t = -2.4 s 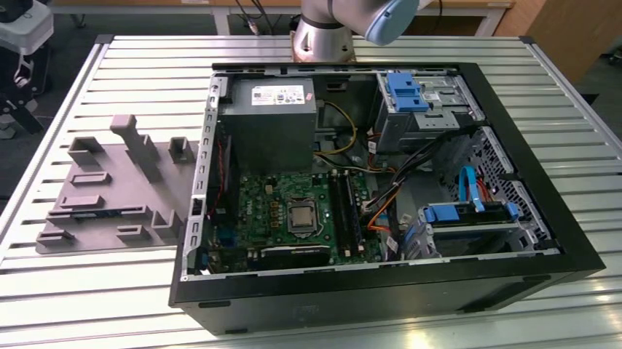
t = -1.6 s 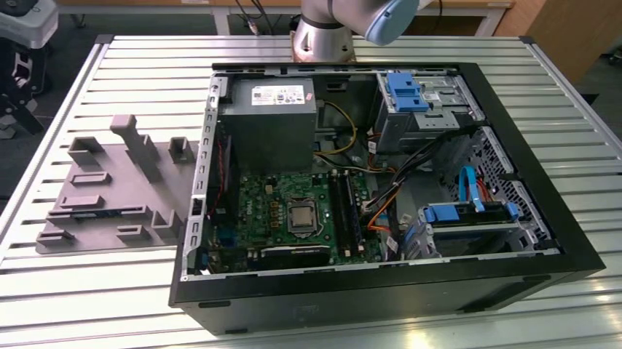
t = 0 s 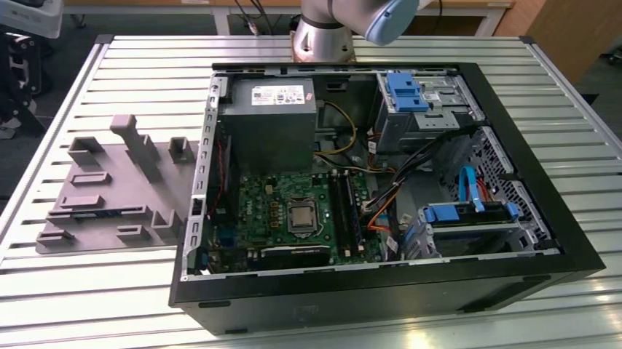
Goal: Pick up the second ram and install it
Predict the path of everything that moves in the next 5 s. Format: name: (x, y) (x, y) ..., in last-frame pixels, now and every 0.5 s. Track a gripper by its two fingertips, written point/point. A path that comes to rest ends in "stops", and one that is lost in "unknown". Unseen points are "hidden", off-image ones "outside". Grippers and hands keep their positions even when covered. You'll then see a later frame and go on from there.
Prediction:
gripper: (37, 137)/(36, 137) (37, 139)/(37, 139) (39, 141)/(38, 141) (41, 139)/(37, 144) (44, 140)/(37, 149) (48, 144)/(39, 158) (51, 150)/(42, 164) (54, 156)/(46, 170) (56, 158)/(45, 176) stops

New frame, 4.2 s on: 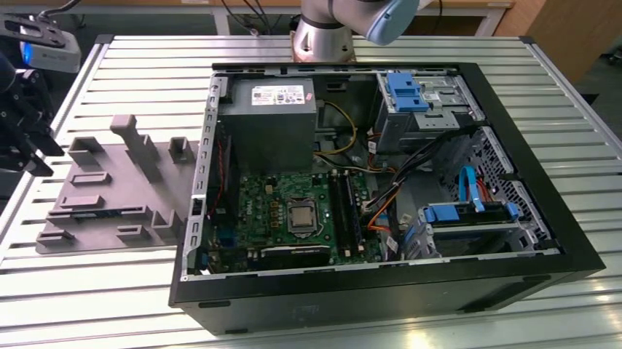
gripper: (57, 160)/(46, 179) (57, 162)/(48, 180) (58, 162)/(48, 180) (58, 162)/(48, 180) (62, 163)/(52, 181) (65, 166)/(56, 185) (67, 171)/(59, 189) (68, 171)/(59, 189) (70, 173)/(61, 191) (73, 177)/(65, 195) (75, 179)/(67, 197)

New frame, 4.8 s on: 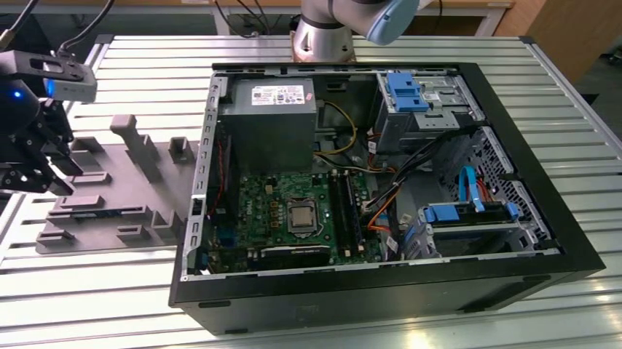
gripper: (75, 179)/(67, 197) (75, 179)/(67, 197) (77, 183)/(68, 201) (79, 187)/(71, 205) (81, 189)/(73, 207) (82, 190)/(73, 208) (85, 193)/(77, 211) (88, 196)/(81, 214) (89, 197)/(82, 215) (92, 201)/(85, 219) (92, 202)/(85, 219)

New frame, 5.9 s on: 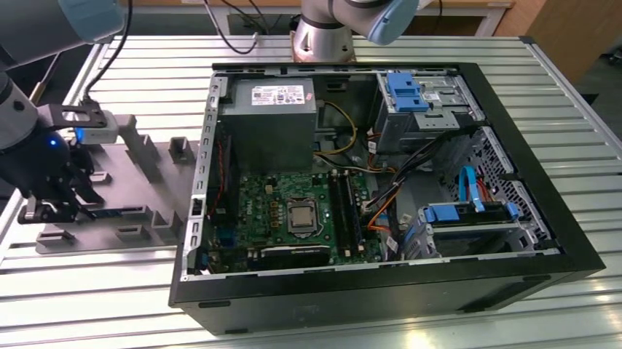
gripper: (96, 206)/(89, 223) (98, 208)/(91, 225) (98, 209)/(92, 226) (98, 212)/(93, 224) (98, 212)/(94, 224) (97, 215)/(95, 222) stops

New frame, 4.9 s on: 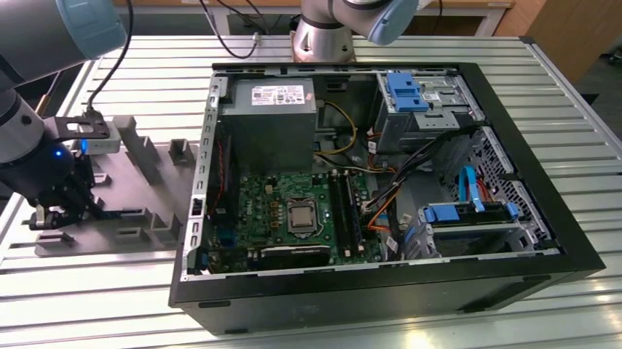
RAM stick: (98, 216) (98, 216) (97, 215) (94, 212) (92, 210) (90, 208) stops
gripper: (96, 219)/(95, 221) (96, 219)/(95, 221) (94, 217)/(94, 220) (92, 215)/(91, 217) (90, 213)/(89, 215) (88, 211)/(88, 214) stops

